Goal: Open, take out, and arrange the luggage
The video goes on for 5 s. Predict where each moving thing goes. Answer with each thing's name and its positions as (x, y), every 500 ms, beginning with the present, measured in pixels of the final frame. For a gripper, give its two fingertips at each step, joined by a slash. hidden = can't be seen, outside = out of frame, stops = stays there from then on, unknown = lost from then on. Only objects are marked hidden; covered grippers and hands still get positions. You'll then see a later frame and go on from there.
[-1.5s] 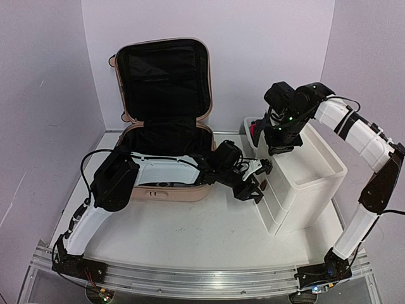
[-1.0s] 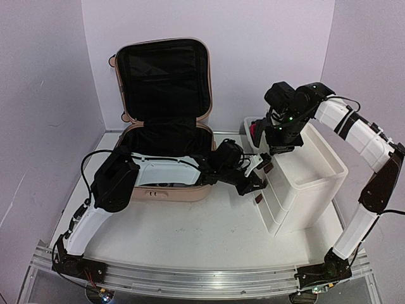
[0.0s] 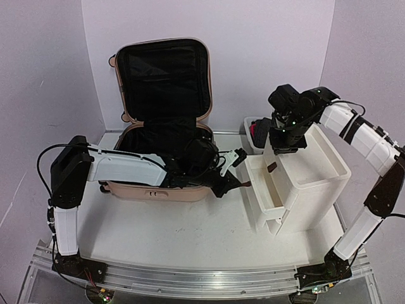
round black and silver compact: hidden hidden hidden (163, 184) (163, 184) (163, 184) (163, 184) (162, 181) (160, 160) (217, 150) (253, 157)
robot's left gripper: (239, 185)/(239, 185) (225, 171)/(238, 181) (155, 165)/(170, 156) (160, 178)/(168, 166) (150, 181)/(170, 170) (148, 183)/(173, 181) (150, 192)/(173, 192) (153, 190)/(169, 191) (153, 167)/(170, 165) (214, 154)/(230, 145) (257, 163)/(267, 149)
robot's right gripper: (278, 151)/(281, 151) (285, 151)/(288, 151) (286, 152)/(289, 152) (286, 152)/(289, 151) (286, 151)/(289, 151) (286, 151)/(289, 151) (286, 151)/(288, 151) (285, 151)/(288, 151) (285, 151)/(288, 150) (281, 147)/(284, 147) (276, 144)/(279, 144)

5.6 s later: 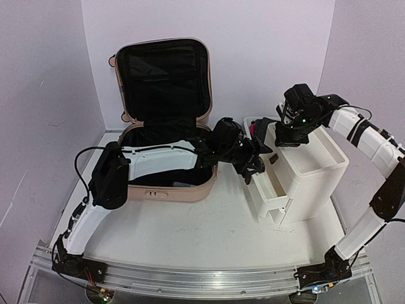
round black and silver compact: (259, 165) (263, 164) (267, 165) (270, 166) hidden hidden hidden hidden hidden hidden hidden
robot's left gripper: (259, 170)/(271, 152) (249, 165)/(262, 152) (234, 162)/(240, 160) (249, 169)/(254, 166) (263, 171)/(269, 163) (247, 169)/(255, 162) (265, 173)/(266, 172) (252, 184)/(258, 182) (237, 160)/(250, 161) (249, 202)/(258, 213) (253, 210)/(261, 226)
robot's right gripper: (276, 144)/(279, 144) (276, 144)/(279, 144) (276, 144)/(279, 144) (276, 144)/(279, 144) (277, 144)/(279, 144) (276, 144)/(279, 144) (276, 144)/(279, 144) (276, 146)/(280, 145) (283, 162)/(292, 159) (289, 166)/(292, 165) (290, 175)/(293, 174)

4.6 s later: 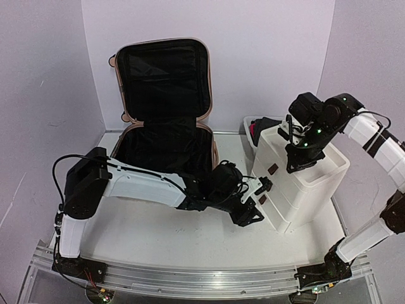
robot's left gripper: (254, 206)/(262, 219) (252, 209)/(261, 224) (257, 202)/(265, 213) (260, 206)/(264, 210) (253, 209)/(253, 210) (239, 208)/(244, 215) (207, 150)/(220, 151) (178, 164)/(190, 161) (181, 174)/(191, 177) (176, 179)/(180, 189) (186, 187)/(186, 196)

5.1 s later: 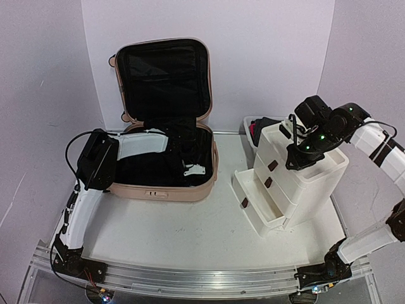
white three-drawer organizer: (292, 179) (292, 179) (291, 178) (285, 174) (280, 171) (279, 170) (279, 170) (280, 170) (282, 170) (285, 169) (287, 169)
small white cosmetic bottle: (185, 187) (187, 184) (188, 159) (200, 150) (230, 165) (244, 184) (251, 191) hidden hidden hidden hidden
robot's left gripper: (187, 188)/(186, 197) (186, 188)/(185, 194) (177, 164)/(179, 171) (196, 152)/(203, 150) (230, 170)/(236, 164) (242, 188)/(249, 182) (236, 175)/(241, 171) (230, 191)/(230, 191) (228, 205)/(231, 202) (250, 191)/(256, 187) (243, 187)/(243, 187)
robot's right gripper: (287, 168)/(290, 167) (287, 168)/(290, 167) (287, 168)/(290, 167) (277, 164)/(280, 163) (267, 158)/(270, 158) (266, 158)/(269, 158) (267, 158)/(269, 158) (267, 157)/(269, 158) (267, 157)/(270, 158) (268, 157)/(271, 158) (270, 157)/(273, 157)

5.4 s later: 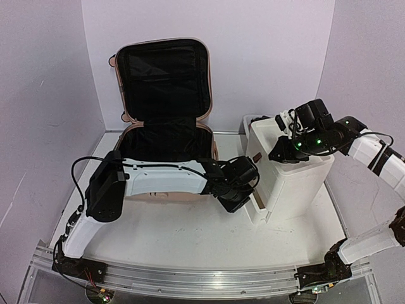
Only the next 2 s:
robot's left gripper: (244, 201)/(244, 201) (253, 206)/(256, 203) (229, 183)/(242, 175) (144, 71)/(173, 64) (63, 24)/(93, 17)
robot's right gripper: (270, 157)/(273, 157) (271, 157)/(273, 157) (279, 160)/(288, 159) (317, 120)/(341, 117) (343, 90)/(366, 95)

